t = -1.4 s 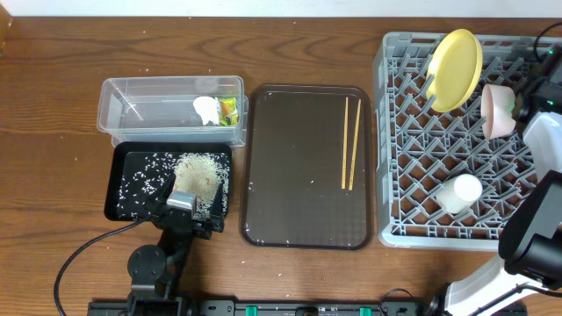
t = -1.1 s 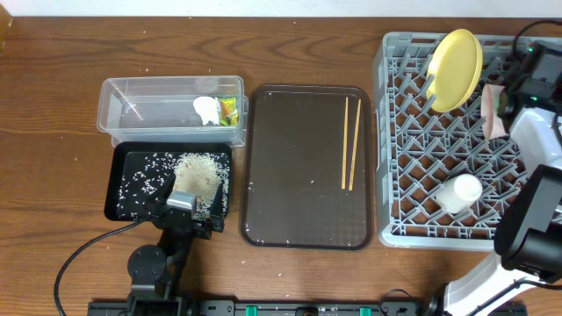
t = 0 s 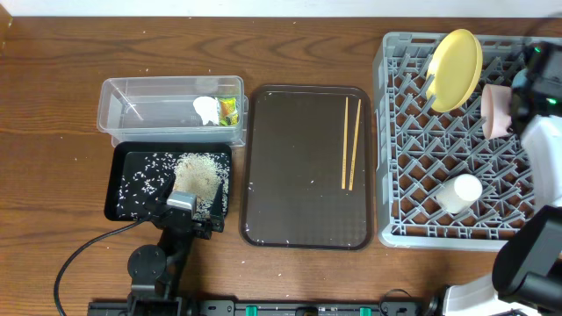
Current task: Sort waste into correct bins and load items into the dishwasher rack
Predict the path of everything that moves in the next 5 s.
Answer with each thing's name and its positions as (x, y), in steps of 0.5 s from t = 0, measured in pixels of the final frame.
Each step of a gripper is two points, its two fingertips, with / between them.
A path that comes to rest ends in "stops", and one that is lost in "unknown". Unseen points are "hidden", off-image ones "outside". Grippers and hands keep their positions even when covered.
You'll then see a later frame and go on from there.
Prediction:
robot's right gripper: (543, 105)/outside (540, 112)/(560, 136) (544, 118)/(549, 129) outside outside (558, 130)/(558, 130) outside (557, 120)/(558, 120) (550, 116)/(558, 129) (553, 103)/(560, 121) (559, 93)/outside

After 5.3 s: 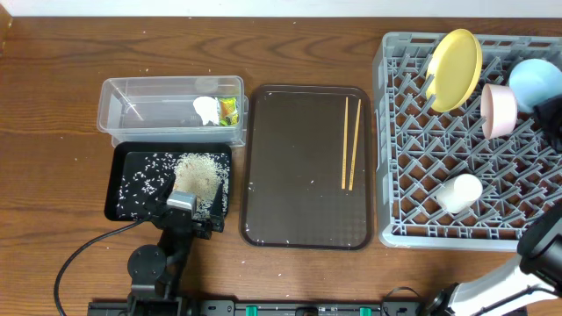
light blue bowl: (535, 86) hidden hidden hidden hidden (456, 76) (446, 84) (456, 100) (466, 115) (461, 122) (450, 128)
robot's right gripper: (545, 105)/(551, 120) (550, 113)/(550, 113) outside outside (525, 62)/(525, 62) (472, 68)/(472, 68) (468, 72)/(468, 72) (476, 110)/(476, 110) (496, 117)/(496, 117) (483, 119)/(485, 119) (459, 124)/(474, 118)

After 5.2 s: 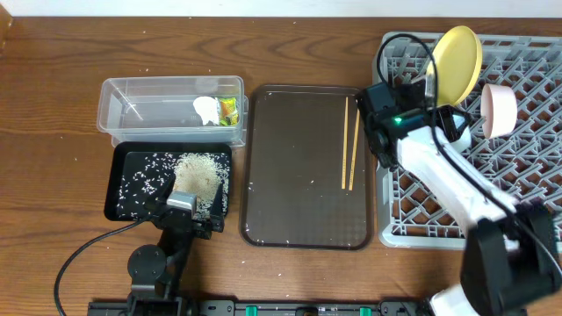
light blue bowl: (446, 132) hidden (432, 160) stops
wooden chopstick: (345, 143) (345, 143) (346, 143) (350, 143) (350, 144) (350, 144) (355, 144) (355, 144) (349, 146) (372, 135) (396, 129)
robot's right gripper: (447, 122)/(467, 116) (353, 129)/(378, 121) (327, 154)/(341, 151) (332, 153)/(346, 151) (350, 150)/(354, 150) (349, 150)/(349, 150) (346, 141)/(358, 140) (350, 150)/(359, 149) (351, 152)/(351, 152) (385, 110)/(385, 110) (375, 119)/(391, 118)

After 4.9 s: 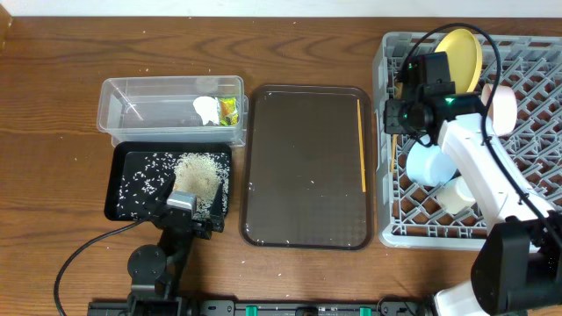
wooden chopstick: (396, 124) (398, 150) (399, 165) (399, 165) (399, 165) hidden hidden hidden (399, 165) stops
wooden chopstick: (361, 146) (361, 146) (358, 147) (360, 128) (375, 101) (386, 111) (396, 120) stops
robot's right gripper: (386, 118)/(402, 118) (348, 134)/(362, 131) (356, 150)/(362, 149) (348, 149)/(348, 149) (406, 103)/(407, 103) (372, 107)/(401, 105) (338, 173)/(380, 147) (371, 166)/(421, 142) (397, 178)/(446, 169) (404, 181)/(451, 176) (407, 180)/(454, 177)

